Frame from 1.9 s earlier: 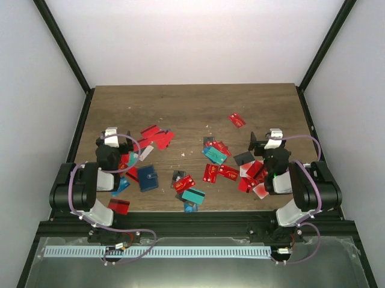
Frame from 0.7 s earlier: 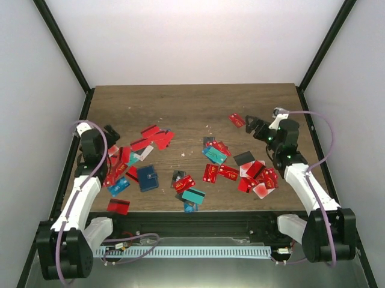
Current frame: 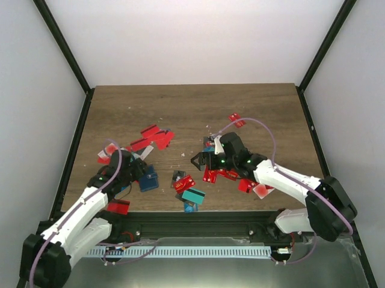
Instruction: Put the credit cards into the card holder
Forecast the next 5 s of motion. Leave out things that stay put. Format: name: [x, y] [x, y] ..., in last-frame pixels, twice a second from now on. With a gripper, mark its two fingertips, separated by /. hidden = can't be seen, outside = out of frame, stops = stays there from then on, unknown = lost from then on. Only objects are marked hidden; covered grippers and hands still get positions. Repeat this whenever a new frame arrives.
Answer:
navy blue card holder: [147, 178] [147, 178] [152, 173] [161, 164] [171, 161] [176, 162] [181, 166] [182, 168] [179, 161] [179, 153] [179, 154]
robot's left gripper: [133, 172]/[145, 164] [133, 183]/[141, 177] [143, 176]/[143, 176] [152, 164]/[152, 164] [163, 159]/[163, 159] [163, 155]/[168, 156] [160, 155]/[170, 161] [172, 165]/[174, 170] [176, 164]/[177, 165] [174, 155]/[175, 155] [177, 155]/[177, 156]
robot's right gripper: [192, 160]/[208, 158] [190, 164]/[207, 162] [187, 168]/[203, 166] [173, 165]/[186, 162] [173, 156]/[181, 156] [179, 152]/[179, 152] [185, 157]/[185, 156] [185, 159]/[185, 158] [185, 153]/[188, 147] [183, 152]/[194, 147] [178, 153]/[190, 150]

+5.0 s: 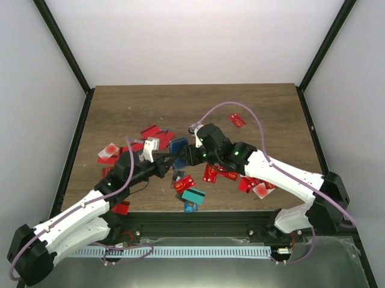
navy blue card holder: [179, 154] [179, 155] [179, 152] [180, 151] [182, 151] [183, 152] [186, 154] [189, 158] stops
robot's left gripper: [177, 155]/[177, 156] [176, 157]/[176, 157] [175, 158]/[176, 158] [178, 153]/[178, 153] [179, 153]/[179, 153] [180, 154]/[180, 154] [182, 154]/[182, 154] [183, 154]/[189, 155] [176, 153]/[192, 158] [178, 162]/[193, 167] [175, 159]/[187, 163]
robot's right gripper: [178, 153]/[190, 150] [179, 155]/[191, 152] [185, 154]/[197, 152] [206, 152]/[217, 150] [186, 156]/[197, 151] [192, 152]/[200, 150] [196, 152]/[196, 152] [199, 166]/[199, 166] [200, 163]/[200, 163] [200, 162]/[200, 162] [202, 164]/[202, 164]

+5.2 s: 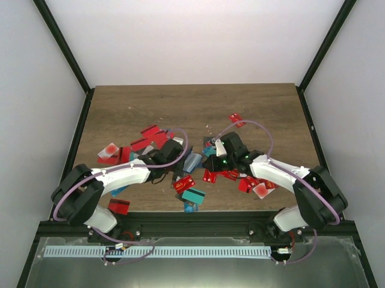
navy blue card holder: [190, 161] [189, 162] [188, 163] [188, 164] [188, 165] [189, 166] [190, 168] [192, 170] [193, 171] stops
robot's left gripper: [175, 158]/[183, 160] [173, 159]/[173, 159] [173, 164]/[173, 164] [174, 165]/[174, 165] [173, 167]/[173, 167] [174, 168]/[174, 168] [176, 169]/[176, 169] [177, 171]/[178, 170] [169, 165]/[177, 164] [178, 170]/[186, 171] [180, 180]/[189, 181]
robot's right gripper: [204, 165]/[204, 165] [209, 163]/[209, 163] [207, 156]/[211, 156] [199, 159]/[201, 159] [194, 162]/[195, 162] [193, 166]/[195, 166] [185, 163]/[188, 163] [181, 162]/[184, 162] [181, 163]/[185, 163] [183, 162]/[186, 161] [189, 166]/[193, 166]

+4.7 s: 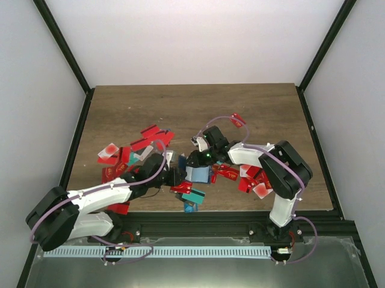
robot's left gripper: [179, 173]/[187, 174] [181, 184]/[190, 185] [176, 201]/[185, 202] [177, 212]/[185, 211] [184, 211]/[192, 209] [178, 217]/[187, 214] [177, 215]/[185, 212] [182, 213]/[189, 210] [184, 213]/[186, 212] stops
robot's right gripper: [185, 164]/[188, 164] [191, 167]/[194, 167] [195, 188]/[201, 187] [195, 200]/[201, 198] [195, 202]/[200, 200] [192, 208]/[196, 206] [190, 209]/[194, 207] stops

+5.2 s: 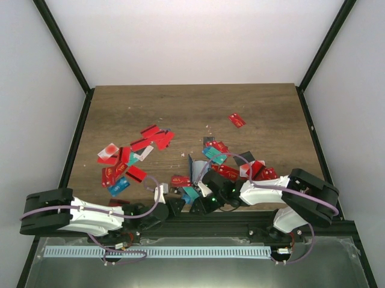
blue credit card: [188, 197] [189, 196] [188, 197] [186, 199] [181, 202] [183, 201] [187, 202] [193, 204] [196, 205] [196, 202] [199, 196]
teal card with black stripe: [192, 193] [193, 192] [193, 193] [191, 193] [183, 193] [183, 191] [187, 193] [192, 194] [194, 194] [193, 193] [186, 195]
robot's left gripper: [182, 203]/[185, 202] [180, 199]/[183, 198] [178, 197]/[183, 195] [176, 191]/[184, 190] [169, 205]/[179, 204] [168, 199]/[179, 199] [183, 197]/[193, 198] [189, 202]/[198, 203] [190, 202]/[199, 204] [189, 203]/[198, 205] [183, 192]/[193, 194]
robot's right gripper: [190, 212]/[195, 210] [191, 214]/[195, 213] [194, 205]/[199, 203] [193, 190]/[199, 189] [181, 208]/[186, 205] [192, 217]/[197, 214] [195, 217]/[207, 218] [191, 212]/[202, 217] [197, 211]/[202, 213] [200, 208]/[200, 208] [202, 208]/[202, 208]

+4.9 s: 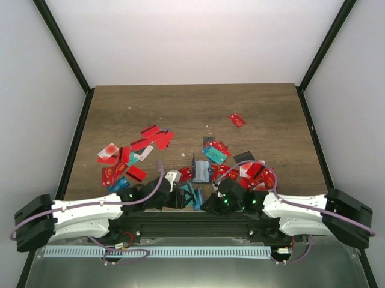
navy blue card holder: [202, 171] [202, 171] [202, 171] [202, 171] [202, 171] [202, 171] [202, 171] [198, 173] [191, 175] [186, 178] [185, 179]
blue credit card: [199, 199] [201, 177] [199, 149] [195, 147] [185, 150] [174, 155] [173, 159] [172, 161] [166, 170] [163, 177] [164, 177]
teal card with black stripe: [188, 194] [177, 199] stops
red VIP card: [182, 175] [182, 175] [182, 175] [182, 175] [182, 175] [182, 175] [182, 175] [179, 175] [176, 182] [175, 185] [174, 185]
robot's left gripper: [183, 195]/[193, 196] [177, 179]/[188, 180] [183, 152]/[190, 153] [193, 150]/[193, 150] [181, 152]/[181, 152] [173, 159]/[173, 159] [173, 162]/[173, 162] [172, 165]/[172, 165] [167, 172]/[167, 172] [163, 181]/[163, 181] [163, 176]/[163, 176]
robot's right gripper: [201, 207]/[201, 207] [204, 186]/[204, 186] [203, 160]/[203, 160] [199, 158]/[199, 158] [193, 153]/[204, 155] [193, 163]/[207, 165] [190, 164]/[203, 166] [183, 163]/[193, 165] [171, 168]/[181, 170] [165, 172]/[174, 174] [167, 177]/[176, 179]

